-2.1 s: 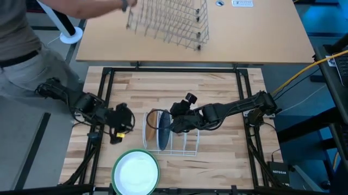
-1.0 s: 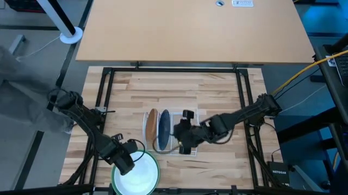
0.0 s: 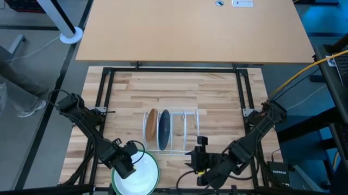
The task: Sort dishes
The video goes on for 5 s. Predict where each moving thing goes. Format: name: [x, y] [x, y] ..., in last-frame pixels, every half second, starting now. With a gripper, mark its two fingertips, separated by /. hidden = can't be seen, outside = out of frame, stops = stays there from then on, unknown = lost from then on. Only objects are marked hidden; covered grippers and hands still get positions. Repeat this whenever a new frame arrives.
white plate: [136, 173] [136, 173] [136, 173] [136, 173] [136, 173] [138, 175] [138, 175] [139, 177] [140, 178] [141, 177] [142, 177]
robot's left gripper: [128, 157]/[129, 160] [128, 156]/[129, 158] [127, 157]/[129, 159] [124, 160]/[125, 163] [121, 159]/[122, 161] [124, 159]/[125, 161] [125, 160]/[126, 162] [127, 162]/[128, 164] [128, 162]/[129, 164] [130, 162]/[131, 164] [131, 161]/[132, 161]
robot's right gripper: [185, 163]/[185, 155] [186, 164]/[186, 156] [183, 166]/[184, 158] [180, 170]/[180, 162] [178, 174]/[178, 166] [170, 180]/[170, 172] [162, 183]/[162, 176] [157, 178]/[158, 171] [159, 177]/[158, 170] [157, 173]/[157, 167] [156, 172]/[156, 166]

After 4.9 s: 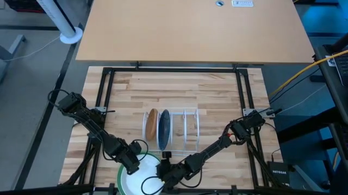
white plate: [142, 177] [142, 177] [142, 177] [143, 177] [143, 176] [143, 176] [144, 176] [140, 181] [136, 180] [134, 178] [134, 175]
robot's left gripper: [132, 161]/[132, 161] [130, 161]/[130, 161] [124, 164]/[126, 167] [127, 166]/[128, 169] [128, 164]/[130, 168] [128, 163]/[130, 167] [128, 163]/[130, 167] [129, 164]/[131, 168] [131, 162]/[133, 166] [130, 154]/[132, 157] [132, 152]/[134, 155]
robot's right gripper: [156, 172]/[156, 166] [155, 173]/[154, 167] [161, 183]/[160, 176] [161, 178]/[160, 171] [159, 176]/[159, 169] [163, 178]/[162, 172] [167, 178]/[165, 172] [163, 175]/[162, 169] [160, 169]/[159, 163] [160, 173]/[159, 166] [157, 191]/[155, 184]

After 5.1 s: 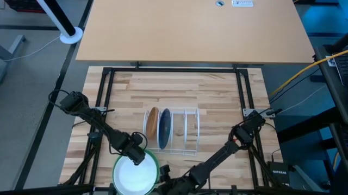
robot's left gripper: [132, 151]/[135, 154] [133, 151]/[136, 154] [131, 154]/[133, 158] [133, 151]/[135, 154] [134, 152]/[134, 152] [135, 150]/[135, 150] [135, 151]/[135, 151] [129, 156]/[130, 159] [127, 157]/[128, 162] [127, 158]/[128, 162] [126, 155]/[127, 160]
robot's right gripper: [156, 191]/[155, 184] [157, 184]/[156, 177] [155, 174]/[154, 168] [154, 178]/[153, 172] [155, 177]/[154, 170] [155, 174]/[154, 168] [154, 175]/[154, 168] [155, 175]/[154, 168] [156, 182]/[155, 175] stops

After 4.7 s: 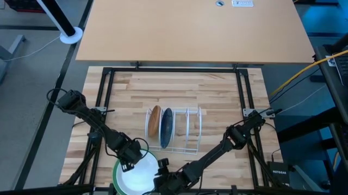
robot's left gripper: [125, 157]/[126, 161] [125, 153]/[126, 158] [129, 153]/[130, 157] [131, 153]/[132, 158] [133, 154]/[134, 159] [135, 153]/[136, 157] [137, 150]/[138, 154] [137, 149]/[138, 154] [137, 153]/[138, 157] [138, 157]/[138, 160] [137, 159]/[137, 160]
robot's right gripper: [157, 182]/[155, 175] [157, 182]/[155, 175] [157, 183]/[156, 176] [157, 186]/[156, 179] [155, 187]/[153, 181] [157, 188]/[154, 182] [158, 188]/[155, 183] [160, 181]/[156, 176] [160, 175]/[157, 171] stops

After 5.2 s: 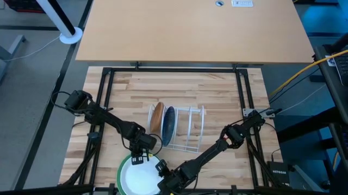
white plate: [142, 175] [141, 174] [143, 171] [143, 169] [143, 169] [145, 169] [144, 170] [143, 170] [142, 169] [142, 164] [141, 160]
robot's left gripper: [138, 158]/[138, 159] [138, 156]/[138, 156] [138, 150]/[138, 150] [138, 149]/[138, 149] [138, 149]/[138, 149] [138, 148]/[138, 149] [142, 149]/[142, 150] [141, 149]/[141, 149] [143, 147]/[143, 148] [147, 141]/[147, 142] [143, 143]/[143, 143]
robot's right gripper: [160, 175]/[157, 170] [160, 175]/[156, 170] [163, 172]/[160, 167] [164, 170]/[160, 165] [166, 175]/[162, 169] [169, 172]/[164, 164] [168, 173]/[165, 164] [171, 162]/[168, 154] [174, 159]/[171, 151] [177, 157]/[174, 149] [178, 159]/[174, 151]

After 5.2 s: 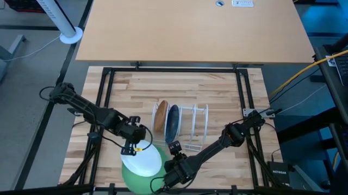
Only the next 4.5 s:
white plate: [141, 158] [141, 152] [144, 150] [157, 138] [171, 127] [182, 120] [182, 117] [182, 118] [184, 121] [186, 123]
robot's left gripper: [140, 140]/[140, 140] [139, 135]/[139, 135] [138, 129]/[138, 129] [145, 116]/[145, 116] [156, 106]/[156, 106] [170, 102]/[170, 102] [169, 99]/[169, 99] [177, 102]/[177, 102] [181, 107]/[181, 108] [182, 109]/[181, 109]
robot's right gripper: [177, 157]/[174, 149] [176, 154]/[173, 146] [174, 151]/[173, 142] [176, 140]/[177, 129] [191, 120]/[196, 109] [191, 116]/[198, 105] stops

